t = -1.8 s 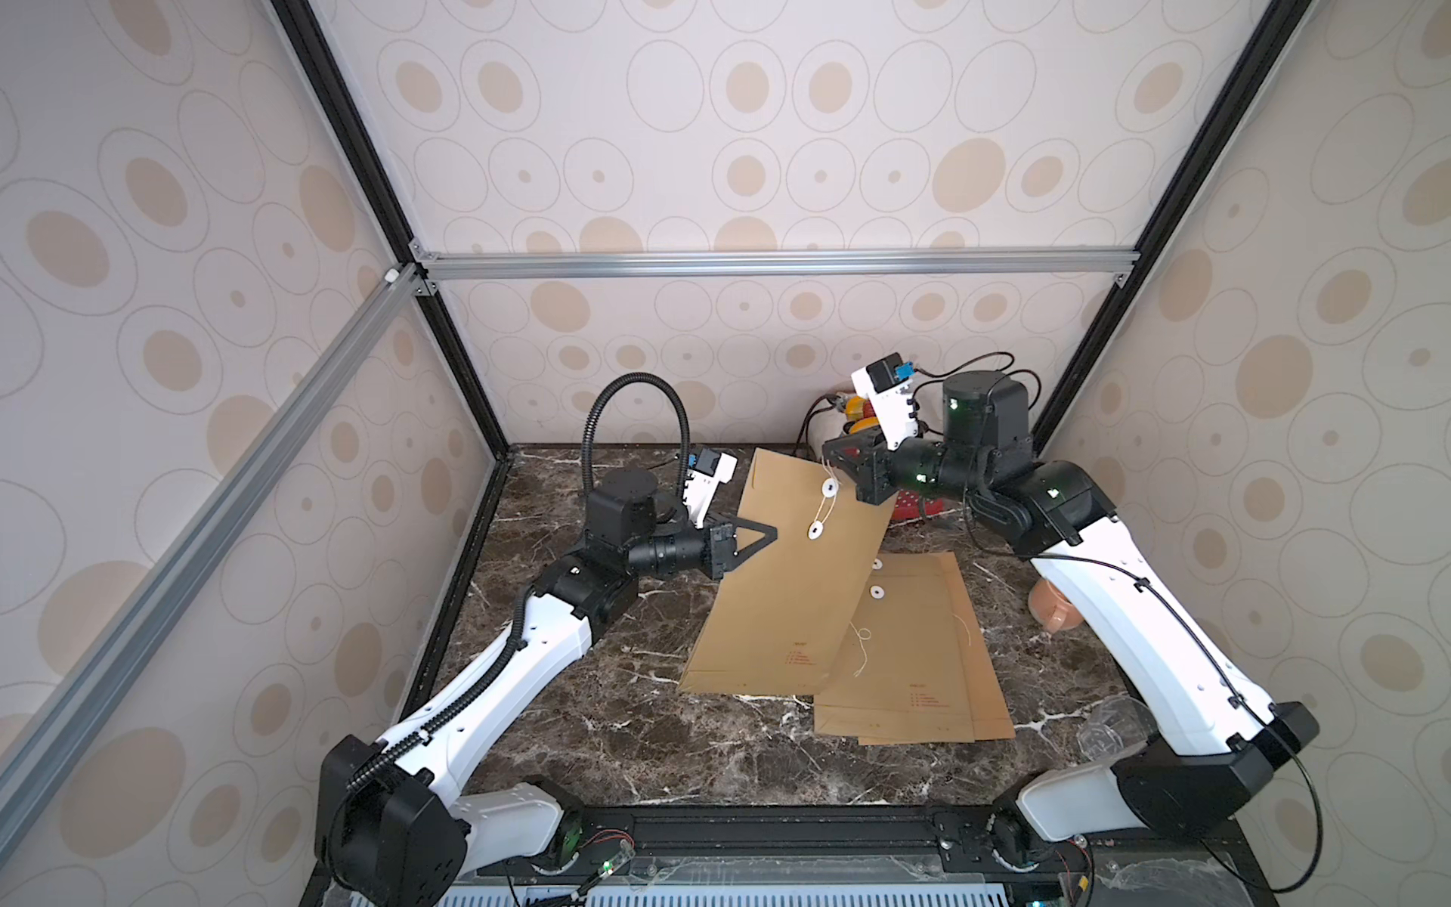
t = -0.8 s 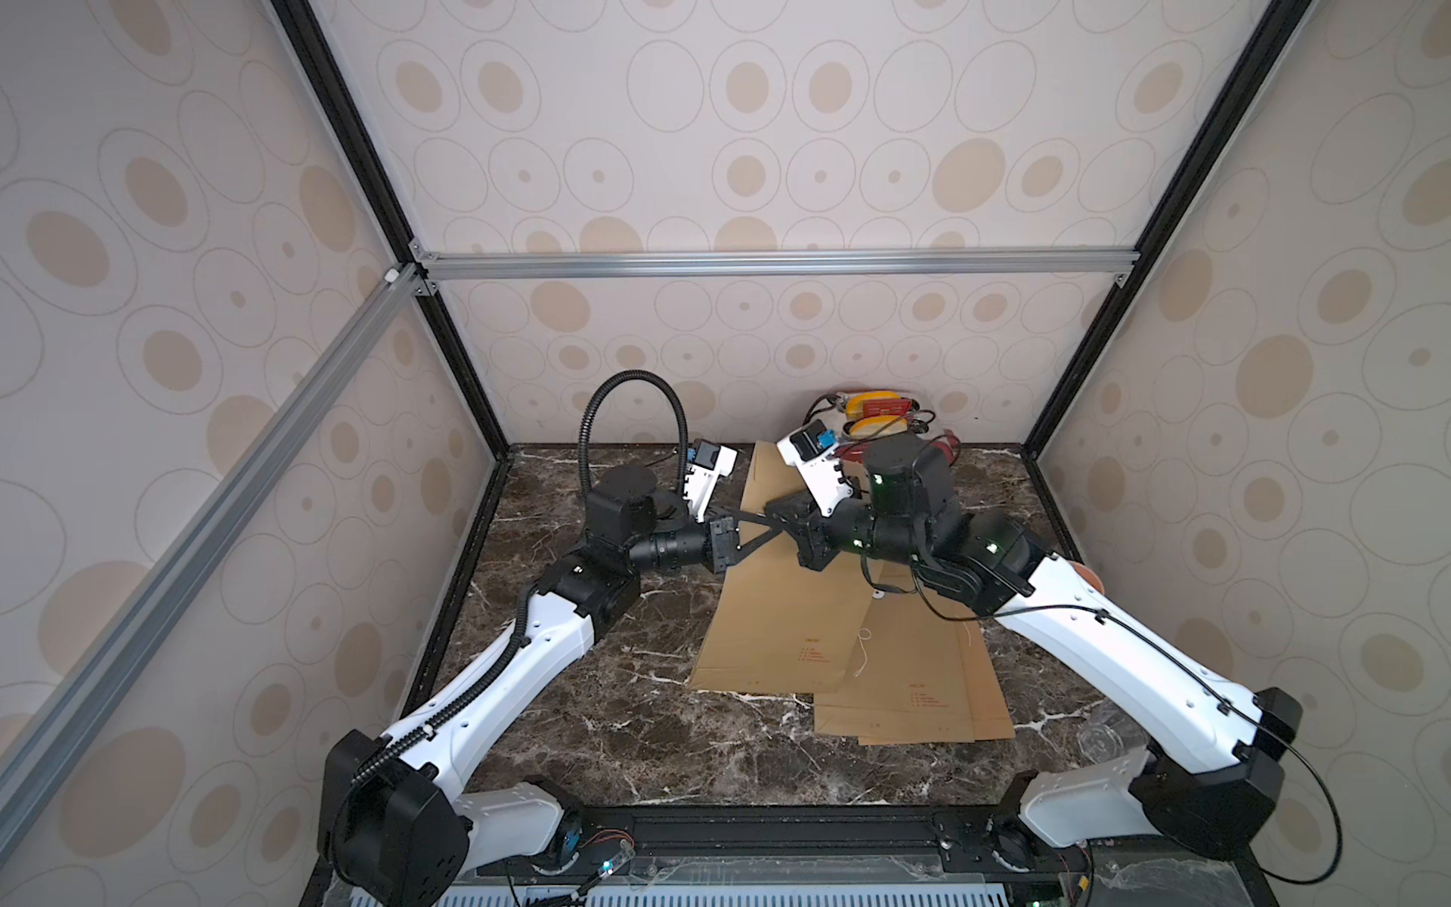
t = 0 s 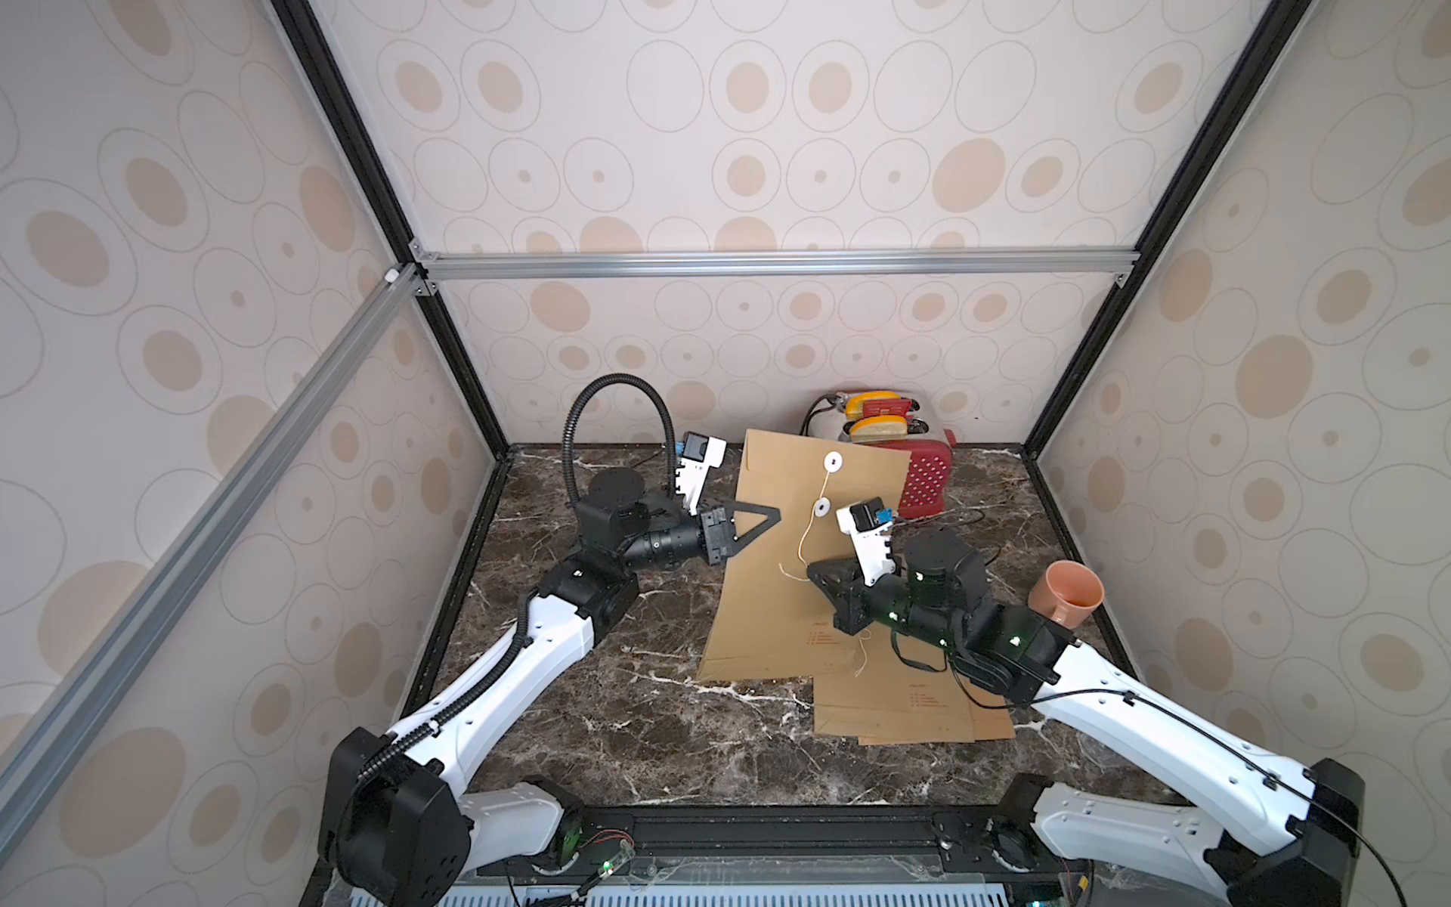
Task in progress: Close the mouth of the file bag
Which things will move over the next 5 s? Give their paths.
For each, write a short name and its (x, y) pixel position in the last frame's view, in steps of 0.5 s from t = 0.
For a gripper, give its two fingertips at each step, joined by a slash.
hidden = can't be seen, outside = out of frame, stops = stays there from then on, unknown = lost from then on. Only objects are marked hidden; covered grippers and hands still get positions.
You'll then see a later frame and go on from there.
robot's right gripper: (810, 569)/(811, 569) (815, 571)/(816, 571) (850, 557)/(851, 557) (892, 526)/(893, 526) (874, 491)/(875, 491) (835, 457)/(836, 457) (795, 487)/(797, 487) (774, 505)/(775, 504) (810, 537)/(811, 536) (817, 556)/(818, 556) (797, 554)/(798, 554)

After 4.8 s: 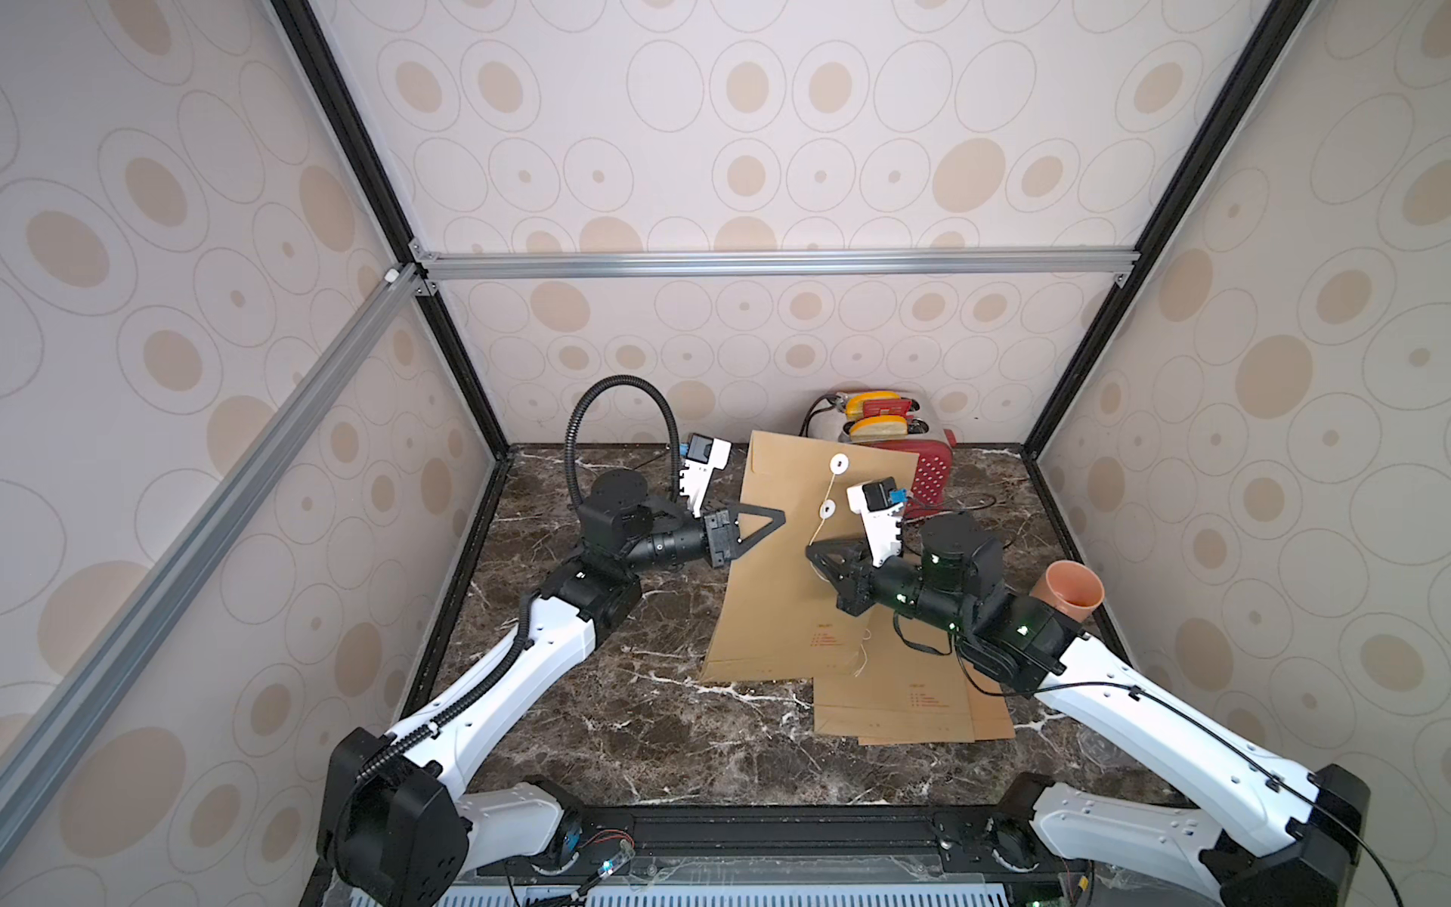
robot's right gripper: (808, 551)/(809, 550) (789, 555)/(790, 554) (789, 563)/(790, 563) (848, 553)/(849, 553) (874, 518)/(875, 518) (856, 501)/(857, 501) (829, 493)/(830, 492) (813, 503)/(814, 503) (807, 522)/(808, 521) (821, 537)/(822, 536) (834, 533)/(835, 532)

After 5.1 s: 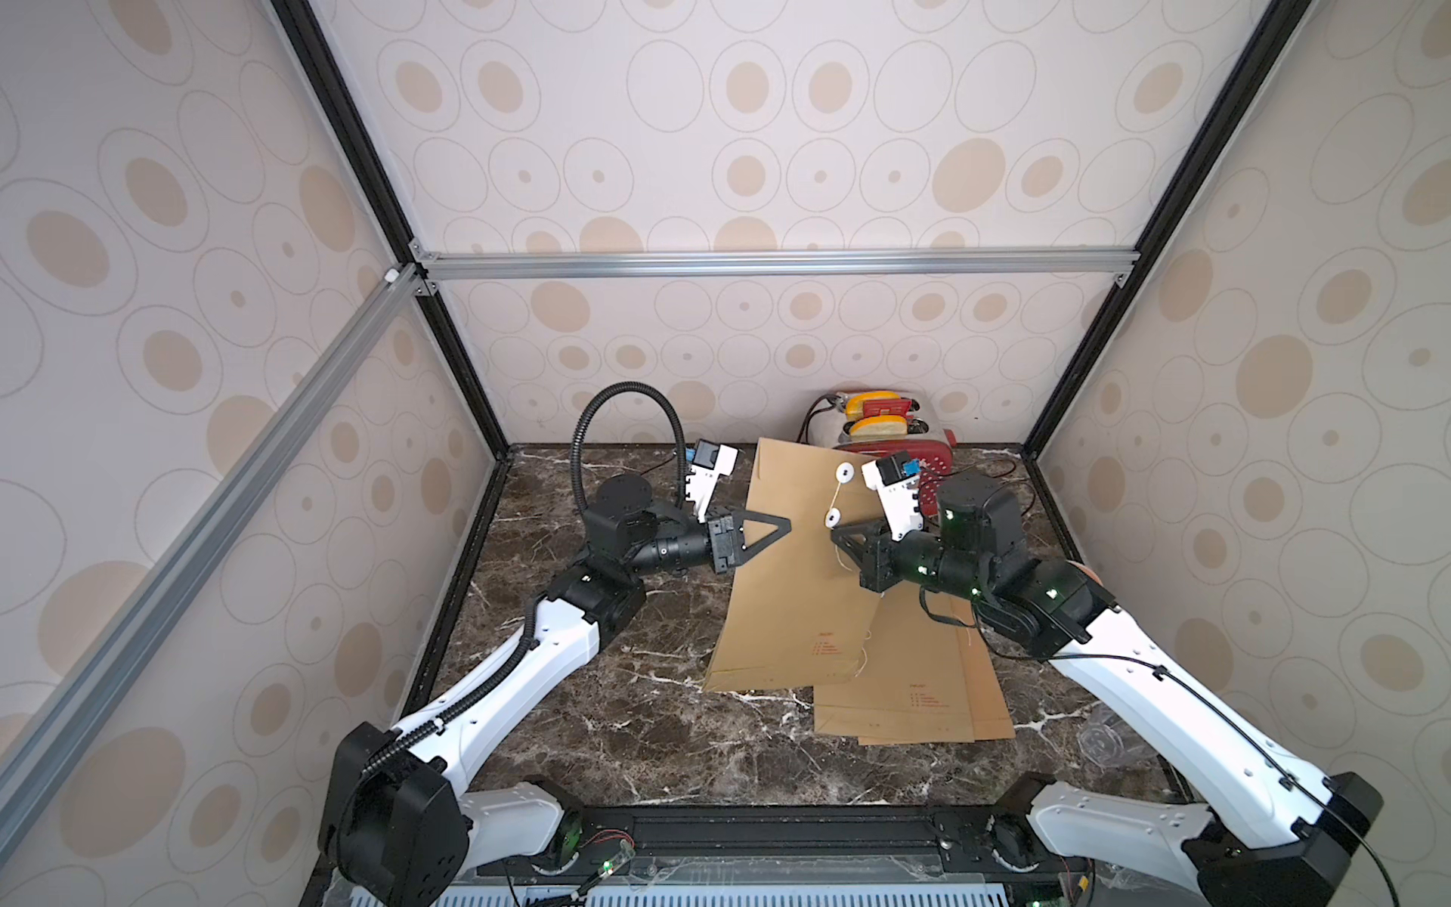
brown string-tie file bag: (812, 569) (814, 572) (817, 572) (821, 565) (824, 557) (820, 588) (780, 638) (745, 646) (697, 633) (661, 626) (648, 628)
robot's left gripper: (788, 525)/(789, 526) (788, 525)/(789, 526) (789, 525)/(789, 526) (790, 522)/(790, 523) (778, 516)/(793, 526) (717, 565)/(747, 558) (676, 599)/(715, 587) (662, 634)/(706, 616) (656, 640)/(702, 624) stops
robot's right gripper: (835, 533)/(836, 533) (852, 523)/(855, 521) (908, 512)/(940, 506) (902, 531)/(914, 524) (905, 530)/(905, 530) (886, 549)/(887, 549) (846, 593)/(847, 594) (802, 599)/(803, 599) (753, 584)/(754, 585) (717, 585)/(719, 585) (700, 581)/(717, 582)

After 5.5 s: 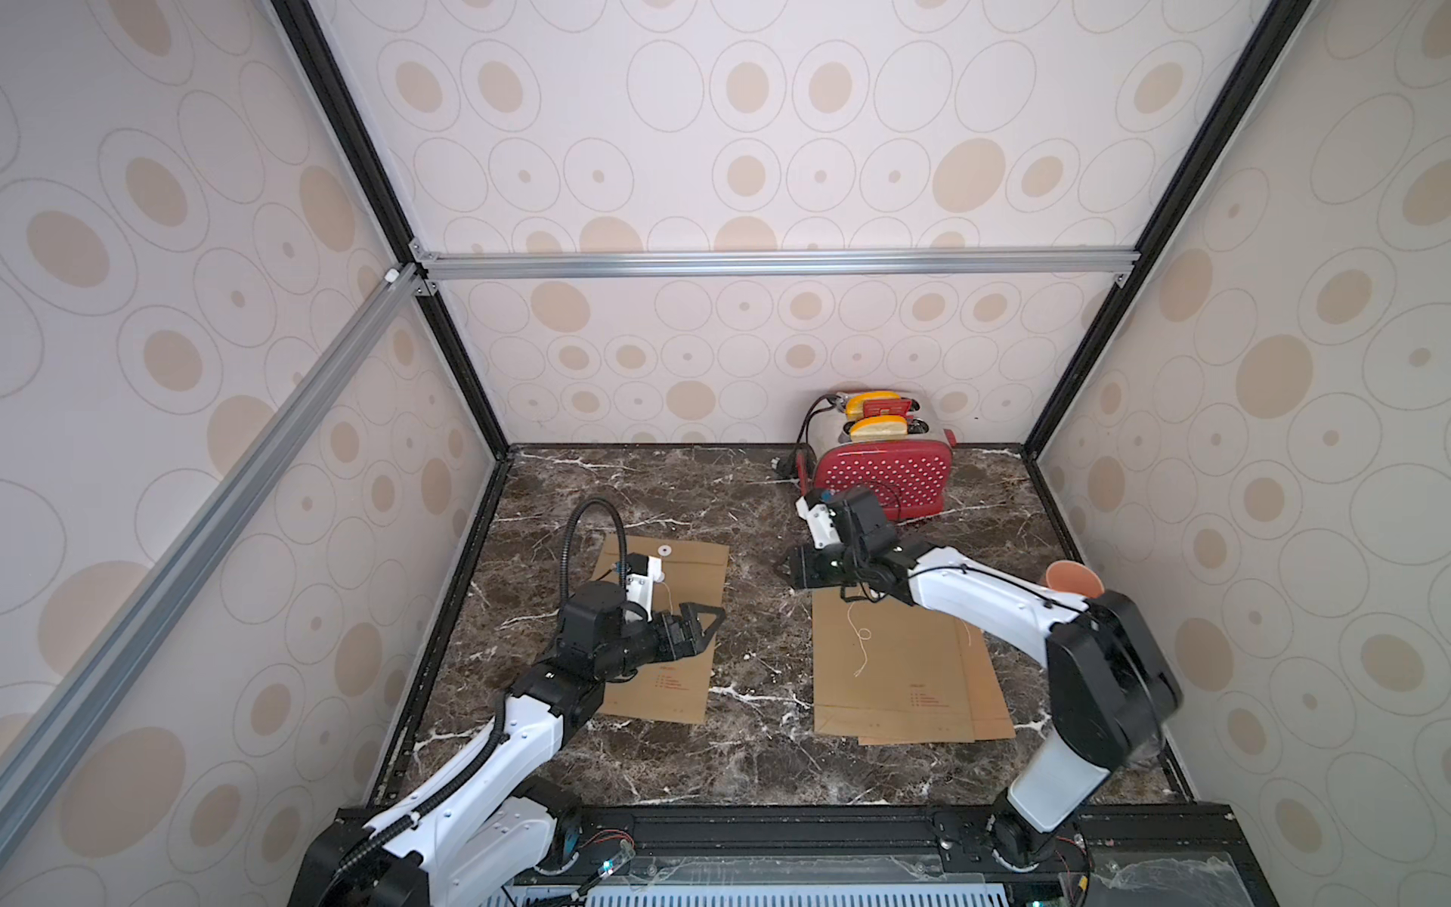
brown string-tie file bag: (884, 646) (884, 646) (884, 646) (881, 642) (878, 639) (878, 637) (880, 637) (875, 619) (861, 613) (841, 574) (869, 555)
robot's left gripper: (683, 622)/(723, 614) (741, 616)/(782, 612) (771, 632)/(807, 625) (788, 640)/(823, 632) (801, 636)/(835, 628) (811, 637)/(833, 630) (817, 639)/(823, 637) (823, 620)/(825, 619) (809, 619)/(810, 619) (785, 591)/(787, 592) (797, 573)/(797, 575)
robot's right gripper: (774, 569)/(797, 568) (887, 636)/(909, 642) (877, 651)/(897, 657) (889, 644)/(910, 651) (898, 637)/(917, 646) (896, 636)/(914, 644) (895, 637)/(913, 645) (914, 628)/(935, 638) (936, 597)/(957, 607) (943, 553)/(957, 556) (952, 518)/(959, 513)

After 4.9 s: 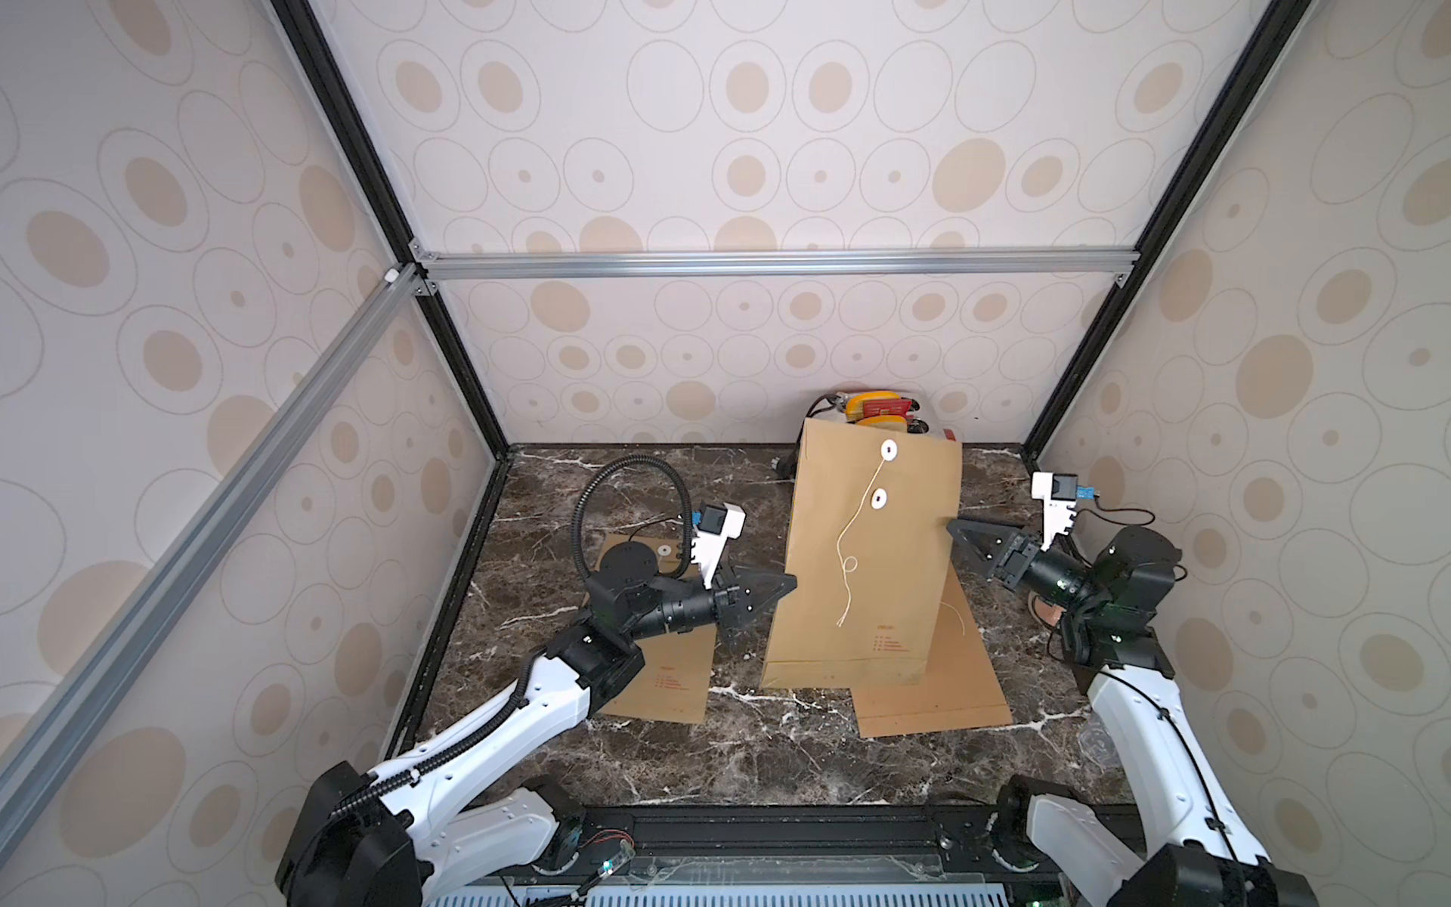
brown string-tie file bag: (866, 558) (880, 542) (886, 529) (896, 517) (871, 522) (864, 512) (857, 515) (846, 512) (844, 511) (826, 510) (786, 507)
robot's left gripper: (794, 580)/(794, 581) (800, 568)/(801, 569) (801, 547)/(818, 570) (762, 485)/(792, 502) (766, 476)/(793, 496) (765, 474)/(774, 484) (755, 483)/(776, 494) (764, 471)/(771, 481) (770, 480)/(773, 482) (771, 486)/(771, 487) (757, 505)/(758, 508)
robot's right gripper: (950, 523)/(958, 519) (960, 505)/(962, 500) (965, 497)/(965, 497) (978, 493)/(978, 492) (945, 493)/(945, 492) (936, 485)/(936, 484) (933, 487)/(932, 486) (926, 477)/(926, 476) (922, 473)/(922, 473) (922, 481)/(926, 475) (945, 544)/(962, 537)

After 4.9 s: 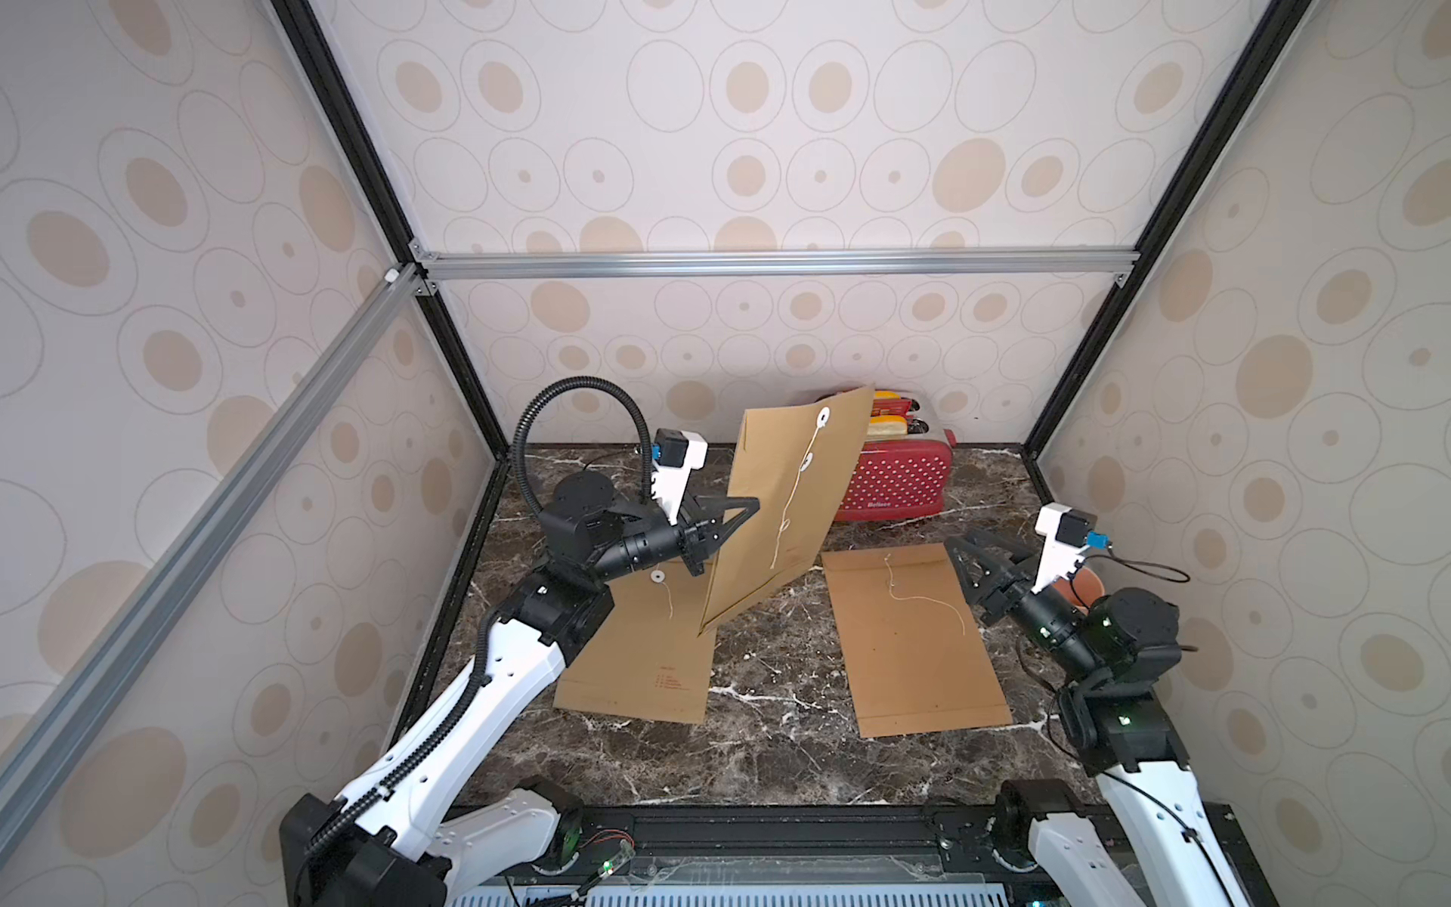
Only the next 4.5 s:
brown string-tie file bag: (784, 506) (794, 512) (809, 512) (816, 511) (819, 509) (819, 508) (820, 509) (819, 508) (816, 522) (814, 530)
robot's left gripper: (756, 502)/(758, 504) (759, 516)/(761, 519) (764, 517)/(765, 520) (767, 517)/(768, 520) (768, 517)/(769, 520) (770, 519)/(771, 522) (770, 519)/(772, 522) (768, 515)/(770, 518) (768, 523)/(769, 526) (767, 530)/(769, 533)
robot's right gripper: (947, 537)/(965, 531) (869, 595)/(885, 575) (811, 606)/(827, 586) (799, 589)/(814, 573) (802, 576)/(812, 568) (796, 577)/(807, 568) (805, 572)/(806, 571) (813, 602)/(814, 601) (816, 617)/(831, 602) (809, 605)/(827, 587)

